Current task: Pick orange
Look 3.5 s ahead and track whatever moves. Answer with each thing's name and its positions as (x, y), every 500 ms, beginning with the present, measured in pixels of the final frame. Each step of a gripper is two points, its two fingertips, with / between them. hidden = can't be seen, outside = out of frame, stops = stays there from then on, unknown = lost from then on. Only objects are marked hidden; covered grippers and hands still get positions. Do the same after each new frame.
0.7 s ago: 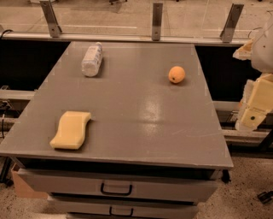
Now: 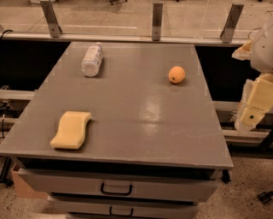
orange: (177, 74) (177, 74) (177, 74) (177, 74) (176, 75) (174, 74) (171, 73) (159, 64)
robot gripper: (241, 128)/(233, 55) (216, 113)/(215, 54) (192, 99)/(196, 53) (180, 95)/(188, 56) (171, 90)/(179, 63) (166, 85)/(171, 70) (164, 81)/(168, 69) (153, 73)/(153, 60)

